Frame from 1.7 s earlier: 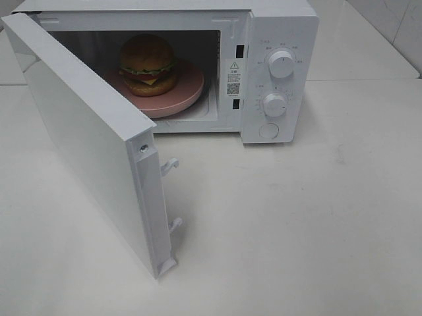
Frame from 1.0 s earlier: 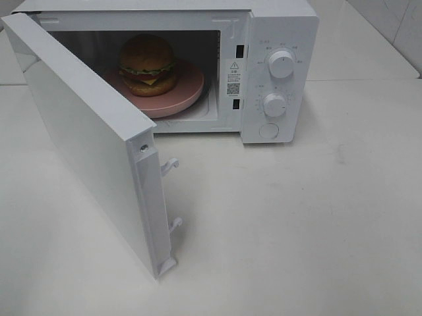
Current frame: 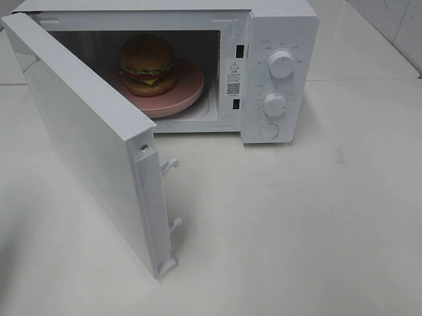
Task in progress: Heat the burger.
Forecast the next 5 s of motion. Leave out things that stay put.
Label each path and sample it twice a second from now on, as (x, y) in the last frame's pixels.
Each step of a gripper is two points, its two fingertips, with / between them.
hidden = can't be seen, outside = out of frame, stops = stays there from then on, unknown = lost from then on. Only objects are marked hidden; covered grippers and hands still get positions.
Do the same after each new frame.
white microwave door: (90, 134) (90, 134) (90, 134) (106, 119) (133, 93) (135, 89) (137, 84) (138, 81) stops
left gripper: outside outside (28, 118)/(0, 117) (72, 112)/(32, 108) (146, 100)/(86, 92) (183, 88)/(125, 82) (219, 76)/(165, 72) (221, 73)/(167, 70) (218, 75)/(163, 72) (252, 144)/(190, 133) (206, 164)/(141, 150)

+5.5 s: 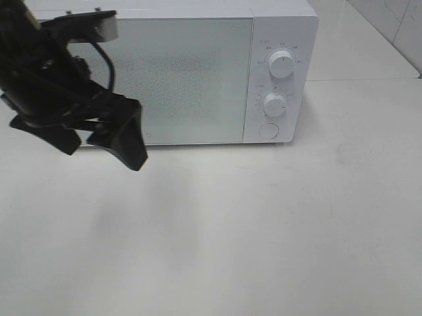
left gripper: (138, 169)/(71, 153) (18, 166)/(0, 151) outside outside outside outside outside outside outside outside outside

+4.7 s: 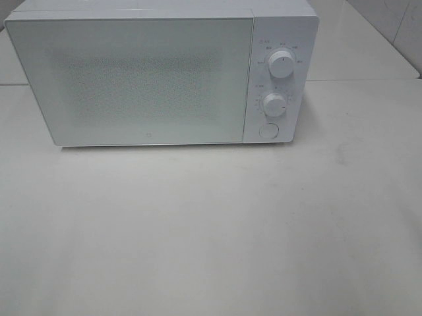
right gripper: outside (402, 93)/(421, 91) (368, 79)/(421, 77) (336, 107)/(391, 105) (304, 133)/(362, 131) (284, 134)/(341, 132) (271, 119)/(324, 117) (262, 108)/(311, 108) (256, 105)/(305, 105) (251, 103)/(298, 102) (258, 103)/(294, 102)

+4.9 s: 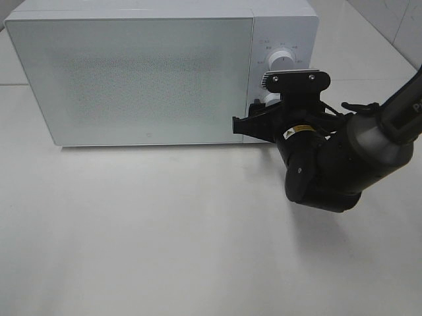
right gripper: (257, 103)/(296, 102) (263, 103)/(286, 104) (263, 103)/(286, 104) (267, 98)/(283, 111) (271, 96)/(277, 114) (275, 94)/(272, 117) (275, 90)/(272, 126) (274, 87)/(271, 135) (271, 106)/(277, 161) (264, 129)/(295, 158) (258, 146)/(310, 150)

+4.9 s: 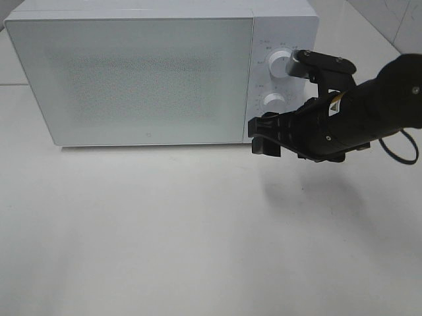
right gripper: (258, 146)/(310, 150) outside outside outside outside outside outside outside (388, 95)/(421, 94) (367, 92)/(412, 91) (333, 100)/(382, 98)

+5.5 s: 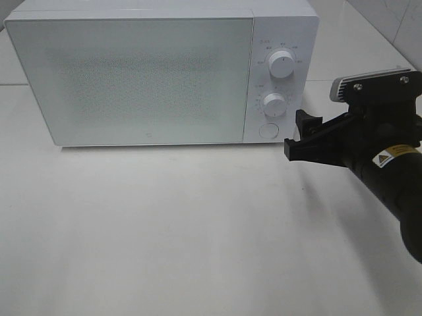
right gripper: (299, 115)/(343, 115) (286, 124)/(315, 124) (280, 124)/(301, 125) (292, 121)/(299, 131) (286, 130)/(291, 139) (280, 140)/(282, 146) (276, 141)/(276, 146) (273, 131)/(273, 135) (269, 130)/(269, 134) stops

